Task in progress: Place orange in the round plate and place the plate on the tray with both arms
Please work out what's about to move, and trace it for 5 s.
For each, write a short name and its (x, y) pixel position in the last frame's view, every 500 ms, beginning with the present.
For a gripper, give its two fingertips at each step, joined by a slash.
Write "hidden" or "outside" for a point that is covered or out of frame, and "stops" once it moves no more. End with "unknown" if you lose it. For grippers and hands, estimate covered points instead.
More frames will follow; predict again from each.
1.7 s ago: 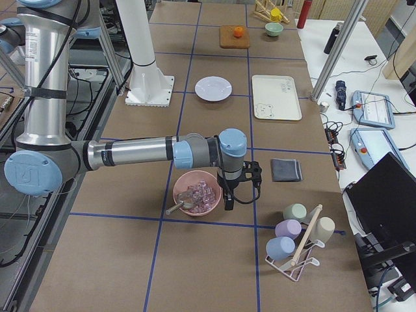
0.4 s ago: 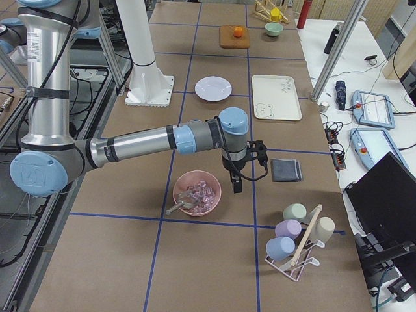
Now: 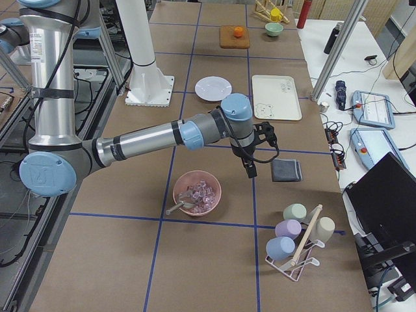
robot's left gripper: outside outside/(243, 3) (242, 14)/(240, 20) (241, 24)/(239, 29) (241, 28)/(238, 34) (240, 31)/(237, 36) (243, 30)/(241, 35) (239, 44)/(239, 49) (223, 67)/(224, 74) (213, 83)/(214, 91) (213, 86)/(213, 94)
robot's right gripper: (243, 157)/(251, 176) (246, 145)/(255, 163) (244, 127)/(248, 145) (243, 126)/(247, 143) (243, 126)/(247, 143) (243, 127)/(246, 144) (243, 126)/(247, 143) (245, 119)/(247, 137) (246, 110)/(246, 127) (244, 107)/(243, 123) (243, 105)/(242, 121)

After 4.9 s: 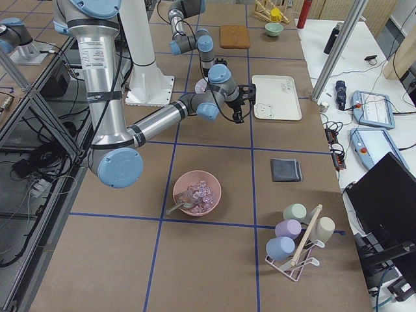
robot's left gripper: (212, 87)/(213, 95) (221, 70)/(221, 78) (240, 32)/(237, 41) (246, 14)/(242, 23) outside/(249, 6) outside outside outside stops
robot's right gripper: (243, 106)/(242, 122) (242, 99)/(240, 115) (236, 89)/(232, 105) (232, 87)/(228, 103) (231, 86)/(227, 103) (230, 88)/(225, 104) (215, 90)/(210, 103) (205, 94)/(202, 102) (202, 95)/(199, 103) (202, 95)/(199, 101) (203, 95)/(201, 100)

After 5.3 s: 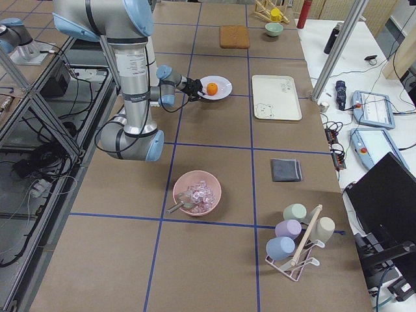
orange: (212, 88) (219, 84) (227, 78) (236, 71) (256, 75) (277, 80) (278, 84) (279, 88) stops
white round plate: (214, 88) (219, 85) (226, 80) (235, 73) (254, 76) (274, 81) (274, 85) (275, 89) stops
robot's right gripper: (206, 94)/(204, 97) (213, 87)/(212, 88) (218, 81)/(217, 82) (226, 76)/(226, 77) (247, 76)/(246, 77) (268, 82)/(268, 83) (275, 87)/(274, 88) (270, 88)/(269, 90) (266, 83)/(260, 95) (265, 93)/(262, 106) (274, 106)/(277, 118)

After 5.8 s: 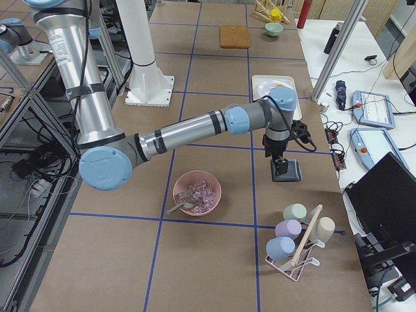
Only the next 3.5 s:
robot's right gripper: (267, 157)/(277, 174) (232, 187)/(238, 207) (221, 189)/(225, 211) (218, 191)/(222, 213) (216, 199)/(221, 220) (216, 201)/(223, 223) (222, 191)/(228, 213) (225, 186)/(229, 208)

